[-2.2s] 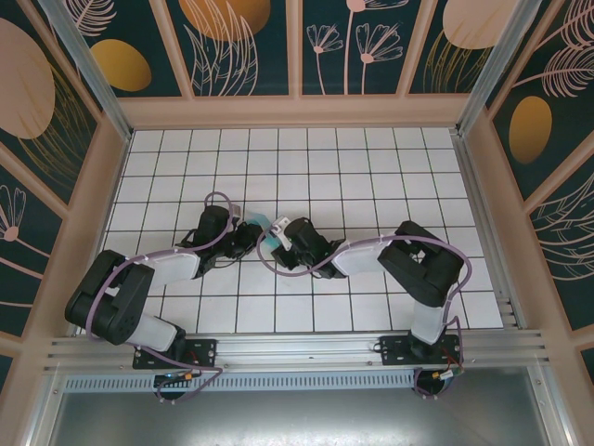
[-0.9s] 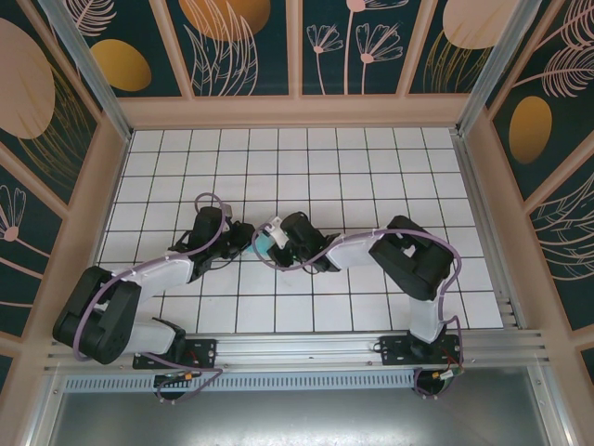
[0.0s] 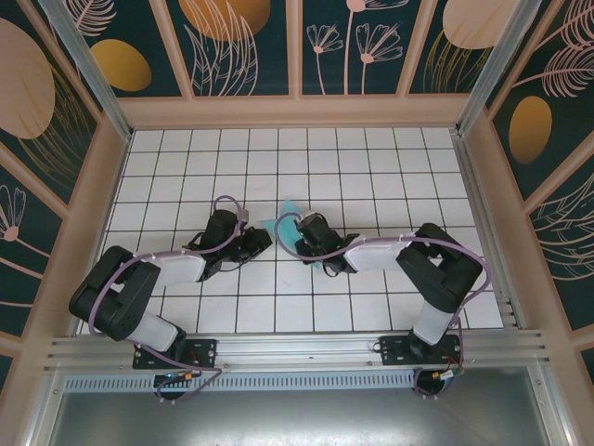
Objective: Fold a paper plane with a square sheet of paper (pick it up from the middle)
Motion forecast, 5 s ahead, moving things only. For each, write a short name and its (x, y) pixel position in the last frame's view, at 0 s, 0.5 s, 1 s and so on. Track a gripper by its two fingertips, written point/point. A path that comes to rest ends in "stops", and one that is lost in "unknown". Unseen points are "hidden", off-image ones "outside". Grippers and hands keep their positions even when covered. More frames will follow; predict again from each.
light blue folded paper: (291, 232) (287, 238) (282, 241) (273, 245) (270, 245) (285, 233) (298, 230) (303, 233) (309, 230) (297, 236) (287, 240)
robot's left gripper: (269, 243)/(272, 240) (270, 243)/(273, 240) (270, 242)/(273, 240) (257, 240)/(260, 238) (256, 241)/(259, 239) (260, 242)/(262, 240) (275, 232)/(277, 231) (276, 231)/(278, 230) (275, 231)/(277, 229) (274, 232)/(276, 230) (275, 235)/(275, 235)
robot's right gripper: (302, 245)/(308, 242) (290, 245)/(300, 240) (285, 245)/(288, 243) (278, 254)/(279, 253) (271, 252)/(272, 252) (284, 237)/(284, 237) (306, 239)/(306, 239) (318, 228)/(318, 228) (316, 232)/(317, 232) (293, 242)/(293, 241) (286, 247)/(286, 247)

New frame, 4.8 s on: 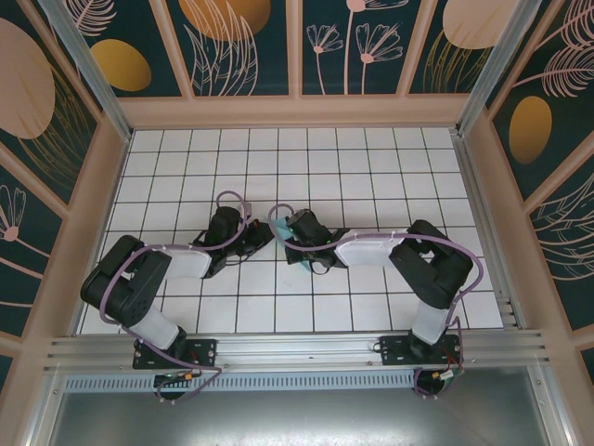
light blue folded paper: (291, 240) (281, 241) (278, 242) (276, 242) (274, 241) (274, 240) stops
robot's left gripper: (275, 233)/(276, 232) (274, 235)/(275, 235) (270, 234)/(272, 232) (257, 226)/(265, 220) (247, 225)/(260, 215) (248, 235)/(256, 227) (253, 229)/(254, 228) stops
robot's right gripper: (290, 247)/(290, 247) (285, 247)/(286, 247) (283, 254)/(284, 254) (283, 254)/(284, 253) (283, 252)/(283, 252) (279, 252)/(281, 251) (277, 251)/(283, 248) (282, 248)/(295, 237) (286, 261)/(296, 246) (287, 259)/(295, 247) (290, 250)/(292, 248)

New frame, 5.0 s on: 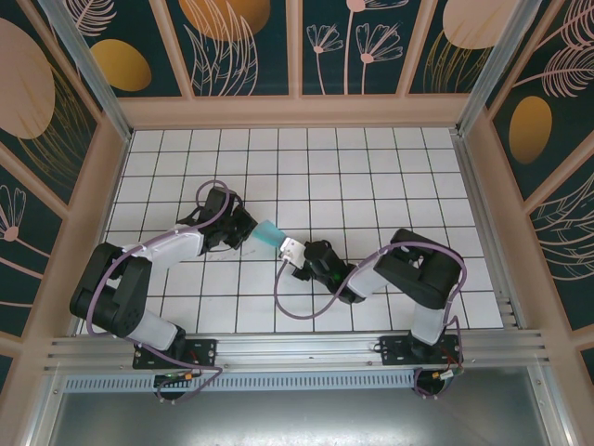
light blue folded paper: (272, 237) (266, 239) stops
robot's left gripper: (253, 226)/(254, 226) (241, 221)/(247, 213) (231, 229)/(238, 219) (239, 237)/(244, 232) (252, 242)/(256, 238) (264, 245)/(265, 243) stops
robot's right gripper: (290, 251)/(292, 248) (283, 249)/(283, 249) (271, 252)/(271, 252) (269, 254)/(269, 253) (272, 253)/(272, 253) (274, 253)/(274, 253) (275, 255)/(275, 255) (274, 255)/(276, 255) (278, 258)/(281, 257) (280, 251)/(285, 251) (280, 257)/(282, 257)

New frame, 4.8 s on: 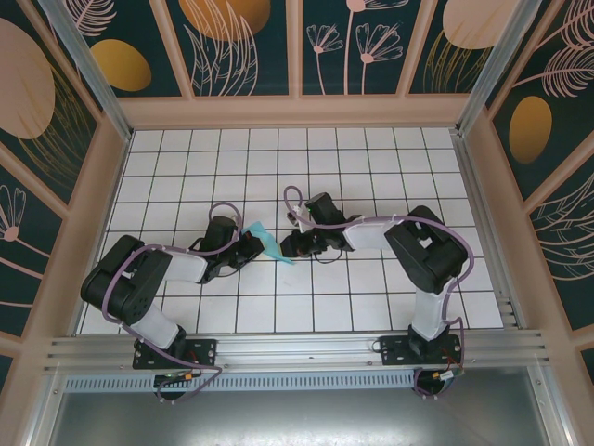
robot's right gripper: (280, 253)/(283, 253) (281, 260)/(282, 260) (280, 261)/(280, 261) (280, 261)/(280, 261) (280, 261)/(282, 261) (286, 266)/(288, 266) (284, 255)/(285, 255) (280, 261)/(280, 261) (285, 266)/(286, 266) (297, 274)/(297, 274) (282, 254)/(282, 254)

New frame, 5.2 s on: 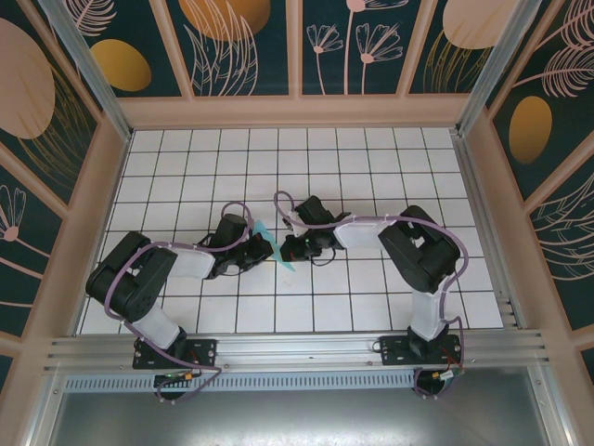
robot's left gripper: (272, 251)/(272, 251) (264, 231)/(269, 229) (255, 230)/(260, 229) (259, 235)/(263, 234) (264, 241)/(266, 241) (262, 241)/(263, 241) (260, 241)/(262, 240) (260, 240)/(262, 239) (250, 232)/(252, 231) (231, 223)/(234, 221) (220, 218)/(229, 213)

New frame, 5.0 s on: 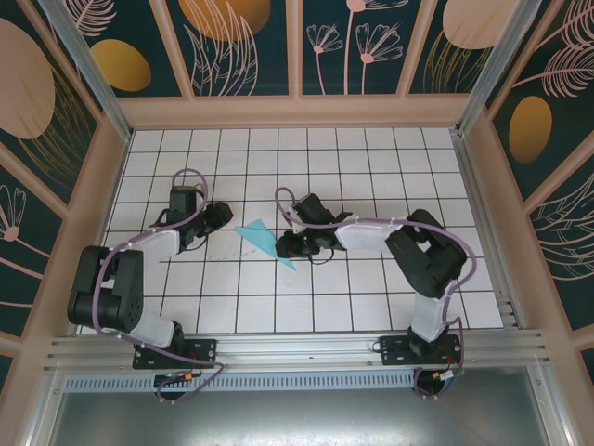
light blue folded paper: (263, 240) (265, 241) (265, 242) (265, 243) (267, 243) (277, 235) (305, 214) (304, 244) (302, 249) stops
robot's left gripper: (220, 218)/(229, 213) (238, 239)/(254, 229) (256, 242)/(273, 231) (252, 244)/(265, 236) (252, 249)/(259, 244) (262, 232)/(263, 232) (296, 216)/(296, 215) (291, 245)/(292, 245) (287, 247)/(288, 247) stops
robot's right gripper: (279, 253)/(284, 253) (296, 234)/(314, 237) (304, 233)/(323, 238) (306, 233)/(324, 237) (307, 234)/(325, 239) (315, 228)/(333, 234) (338, 218)/(354, 226) (311, 241)/(321, 243) (298, 247)/(314, 249) (298, 252)/(315, 253) (298, 255)/(315, 254)

